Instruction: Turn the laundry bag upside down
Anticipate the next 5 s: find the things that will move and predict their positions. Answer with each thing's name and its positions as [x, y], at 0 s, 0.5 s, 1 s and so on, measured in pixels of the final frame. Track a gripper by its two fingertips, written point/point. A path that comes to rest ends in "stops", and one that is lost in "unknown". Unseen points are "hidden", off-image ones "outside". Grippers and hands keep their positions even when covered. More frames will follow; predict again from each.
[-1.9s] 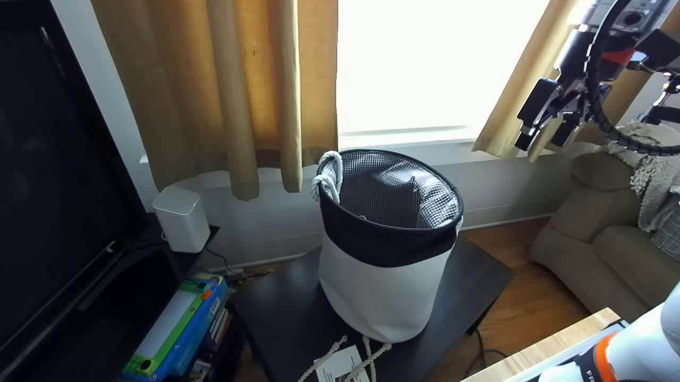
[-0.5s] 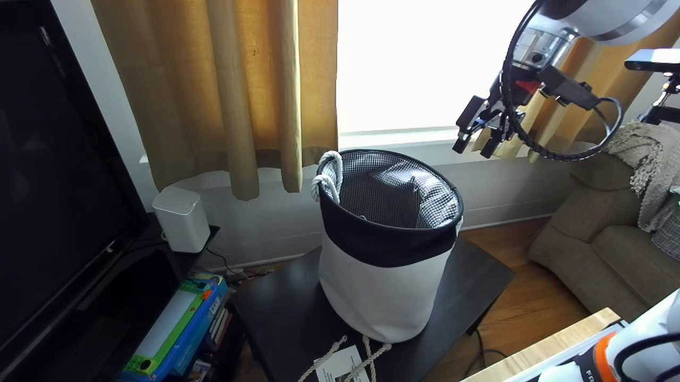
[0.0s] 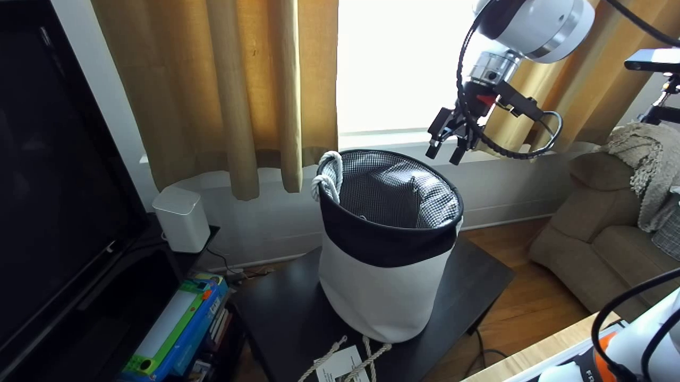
white and black laundry bag: [387, 244] [387, 244] [387, 244] [387, 244] [387, 244] [385, 244] [386, 241] [401, 227] [426, 208] [437, 203] [434, 216]
gripper: [454, 164]/[432, 159] [453, 165]/[431, 160] [461, 182]/[441, 178] [471, 179]/[452, 174] [458, 186]/[439, 183] [435, 190]/[419, 188] [425, 186]/[419, 186] [423, 176]/[422, 176] [439, 161]/[439, 161] [448, 163]/[447, 163] [446, 182]/[445, 183]

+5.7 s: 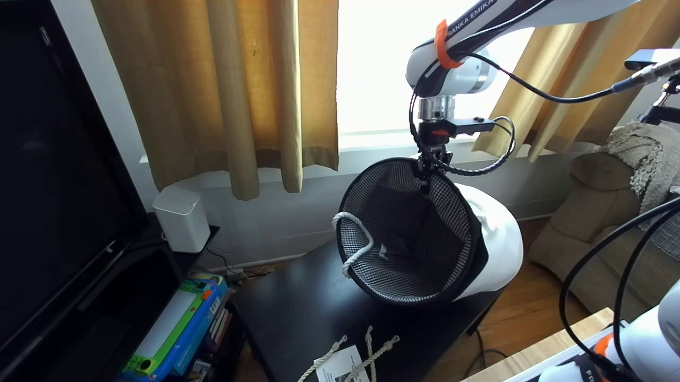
white and black laundry bag: [429, 232] [435, 239] [441, 245] [446, 251] stops
gripper: [434, 192]/[427, 194] [433, 196]/[414, 200] [431, 195]/[412, 200] [459, 169]/[440, 172] [491, 157]/[471, 158] [506, 161]/[484, 162] [525, 170]/[502, 168] [520, 175]/[497, 173] [524, 184]/[502, 182] [510, 190]/[491, 186] [500, 194]/[487, 191]

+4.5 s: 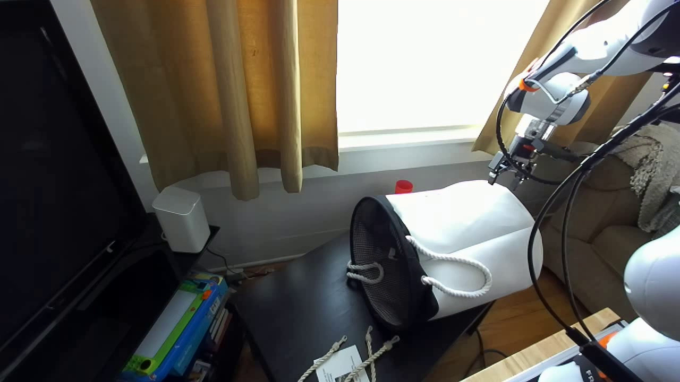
white and black laundry bag: [446, 251] [445, 251] [445, 250] [444, 247] [443, 238] [445, 232] [446, 227] [437, 223] [433, 219] [432, 216] [429, 215]
gripper: [511, 190]/[492, 186] [501, 194]/[487, 191] [497, 194]/[487, 192] [489, 190]/[487, 189] [481, 173]/[479, 173] [480, 162]/[478, 162] [472, 153]/[470, 153] [454, 147]/[451, 147] [441, 139]/[437, 140] stops

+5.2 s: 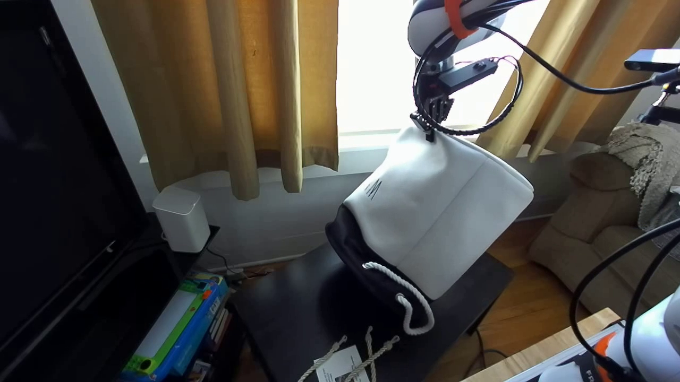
white and black laundry bag: [427, 214] [428, 211] [428, 212] [428, 212] [428, 215] [427, 221] [420, 227] [420, 230] [411, 230] stops
gripper: [435, 138]/[432, 140] [439, 134]/[436, 137] [438, 130]/[435, 133] [436, 138]/[433, 140] [438, 135]/[435, 138] [431, 147]/[428, 150] [406, 161]/[403, 163] [399, 167]/[383, 174] [396, 166]/[372, 171] [420, 128]/[394, 130] [469, 80]/[445, 76]

